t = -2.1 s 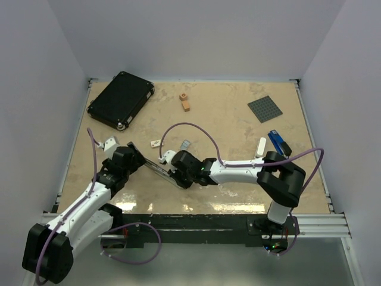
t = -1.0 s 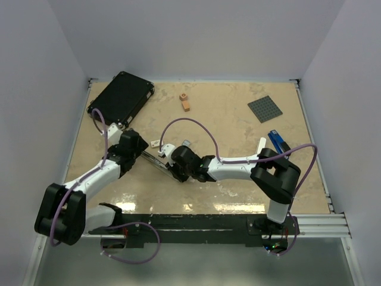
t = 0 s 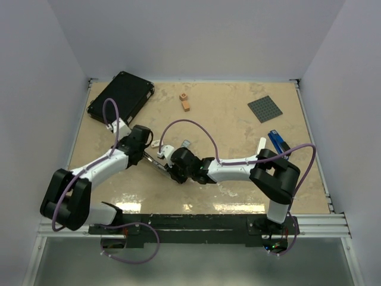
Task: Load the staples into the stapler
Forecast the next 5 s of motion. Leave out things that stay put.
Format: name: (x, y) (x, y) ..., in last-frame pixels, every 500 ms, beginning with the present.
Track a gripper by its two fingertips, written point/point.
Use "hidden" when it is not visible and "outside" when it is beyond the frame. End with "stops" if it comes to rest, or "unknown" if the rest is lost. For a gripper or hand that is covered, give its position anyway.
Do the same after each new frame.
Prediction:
grey and black stapler: (160, 165) (163, 168) (164, 168) (164, 169) (165, 172) (165, 172) (164, 171) (164, 170) (164, 170) (159, 167) (150, 163)
robot's left gripper: (132, 149)/(138, 144) (141, 148)/(146, 145) (143, 162)/(157, 157) (146, 163)/(161, 159) (153, 168)/(167, 168) (157, 171)/(171, 171) (145, 150)/(161, 146) (114, 133)/(132, 126) (109, 136)/(128, 129) (107, 135)/(126, 128) (106, 135)/(124, 128)
robot's right gripper: (173, 176)/(174, 174) (172, 176)/(174, 174) (171, 177)/(172, 175) (171, 177)/(172, 175) (172, 178)/(174, 176) (173, 179)/(175, 175) (172, 183)/(177, 175) (172, 179)/(179, 169) (175, 177)/(178, 173) (171, 176)/(174, 173) (160, 170)/(163, 167)

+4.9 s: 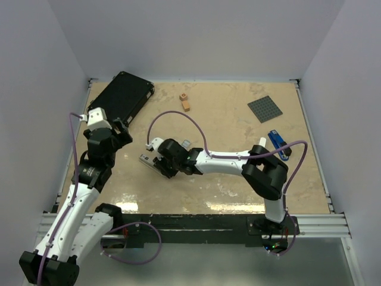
grey and black stapler: (154, 164) (142, 160) stops
white stapler: (261, 148) (261, 148) (261, 148) (261, 148) (261, 148) (237, 152) (199, 170) (185, 177) stops
robot's left gripper: (107, 135)/(126, 128) (102, 135)/(121, 128) (100, 136)/(118, 128) (102, 135)/(121, 128) (102, 135)/(121, 128) (110, 134)/(129, 130) (127, 132)/(146, 135) (148, 136)/(164, 148) (180, 162)/(186, 182) (191, 170)/(190, 187) (194, 177)/(193, 182)
robot's right gripper: (164, 172)/(167, 169) (145, 166)/(152, 158) (166, 139)/(182, 129) (242, 125)/(263, 128) (255, 144)/(268, 150) (246, 148)/(252, 150) (193, 177)/(197, 173) (183, 180)/(193, 167) (214, 150)/(233, 149) (216, 151)/(234, 152) (214, 152)/(232, 152)

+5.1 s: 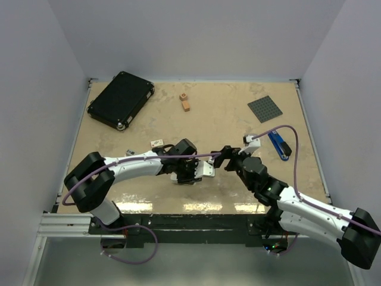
white stapler: (183, 178) (182, 174) (184, 170) (185, 168) (189, 165) (194, 164) (196, 169) (196, 170) (195, 167) (194, 164) (194, 164)
robot's left gripper: (194, 177)/(193, 183) (186, 169)/(189, 175) (186, 162)/(190, 167) (186, 160)/(190, 165) (180, 157)/(185, 162) (178, 164)/(182, 168) (179, 166)/(183, 170) (182, 168)/(186, 172) (179, 163)/(183, 167) (177, 159)/(181, 163) (183, 160)/(187, 165)
robot's right gripper: (211, 152)/(229, 152) (199, 160)/(214, 156) (192, 162)/(202, 161) (192, 159)/(195, 159) (206, 150)/(206, 150) (214, 151)/(215, 151) (214, 157)/(214, 157) (213, 162)/(213, 162) (212, 159)/(212, 159) (215, 154)/(217, 156) (209, 149)/(216, 144)

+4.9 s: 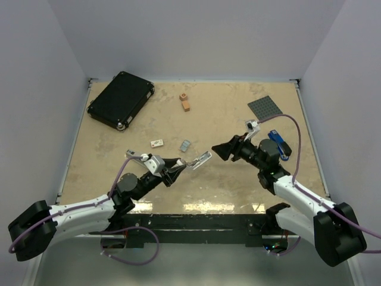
white stapler: (194, 162) (194, 170) (194, 174) (194, 175) (193, 177) (193, 179) (187, 169) (174, 165) (168, 162) stops
robot's left gripper: (181, 159)/(185, 164) (183, 163)/(186, 168) (186, 166)/(189, 173) (186, 168)/(188, 175) (186, 171)/(188, 178) (185, 172)/(187, 179) (150, 136)/(169, 153) (118, 125)/(144, 129) (100, 127)/(127, 126) (104, 127)/(131, 127) (104, 127)/(131, 127)
robot's right gripper: (212, 147)/(220, 145) (194, 173)/(197, 159) (194, 180)/(195, 166) (193, 179)/(193, 174) (192, 182)/(192, 177) (191, 181)/(191, 181) (185, 166)/(185, 166) (170, 166)/(170, 165) (165, 157)/(165, 157) (163, 160)/(168, 156) (165, 152)/(174, 146)

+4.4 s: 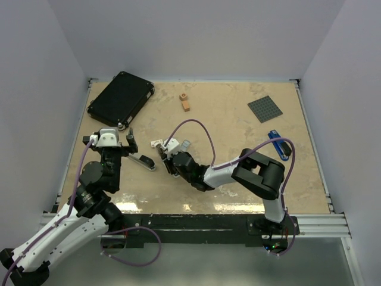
small tray of silver staples: (185, 145) (185, 145) (185, 145) (185, 145) hidden hidden (195, 152) (196, 153) (193, 154) stops
robot's right gripper: (163, 159)/(168, 156) (163, 154)/(172, 148) (182, 132)/(194, 126) (180, 140)/(190, 134) (183, 143)/(192, 136) (193, 154)/(202, 147) (193, 149)/(203, 142) (191, 158)/(202, 150) (184, 163)/(194, 155) (184, 163)/(194, 156) (187, 146)/(191, 142)

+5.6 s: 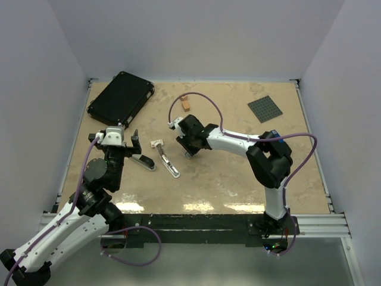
robot's right gripper: (189, 151)/(193, 148) (188, 152)/(191, 149) (187, 153)/(190, 150) (187, 153)/(190, 150) (187, 154)/(190, 150) (187, 152)/(190, 148) (187, 153)/(190, 150) (188, 153)/(189, 151) (187, 148)/(188, 146) (173, 155)/(175, 154) (169, 161)/(170, 159)

